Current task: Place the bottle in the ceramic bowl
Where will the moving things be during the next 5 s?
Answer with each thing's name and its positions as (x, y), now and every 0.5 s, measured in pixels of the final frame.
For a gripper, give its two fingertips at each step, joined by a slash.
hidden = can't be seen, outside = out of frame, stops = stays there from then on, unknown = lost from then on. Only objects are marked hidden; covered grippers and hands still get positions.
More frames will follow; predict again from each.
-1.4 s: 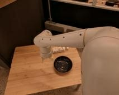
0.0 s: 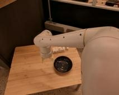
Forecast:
robot's right gripper: (42, 62)/(53, 61) (42, 62)/(53, 61) (42, 62)/(53, 61) (47, 58)/(58, 56) (53, 54)/(60, 51) (59, 53)/(63, 49) (60, 54)/(63, 48) (63, 57)/(64, 48) (63, 57)/(64, 48) (63, 52)/(62, 44) (64, 51)/(62, 43)

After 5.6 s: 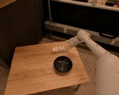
clear plastic bottle with white label: (59, 50) (59, 50) (59, 50) (59, 50) (59, 50) (59, 51) (59, 51) (61, 50) (64, 50) (65, 52) (65, 51)
robot's right gripper: (65, 51)/(63, 43) (67, 51)/(64, 43) (67, 51)/(65, 44) (67, 52)/(65, 45) (67, 52)/(64, 45) (65, 51)/(64, 48) (65, 51)/(64, 49) (66, 49)/(65, 46) (71, 49)/(70, 46) (71, 50)/(70, 48) (71, 49)/(70, 46)

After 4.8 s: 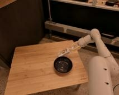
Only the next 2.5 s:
clear plastic bottle with white label: (65, 52) (65, 50) (65, 51) (65, 53) (65, 55) (66, 58)
robot's right gripper: (71, 50)/(70, 47) (69, 48)/(68, 45) (68, 46)/(67, 43) (70, 49)/(68, 46) (71, 53)/(68, 48) (73, 57)/(65, 48)

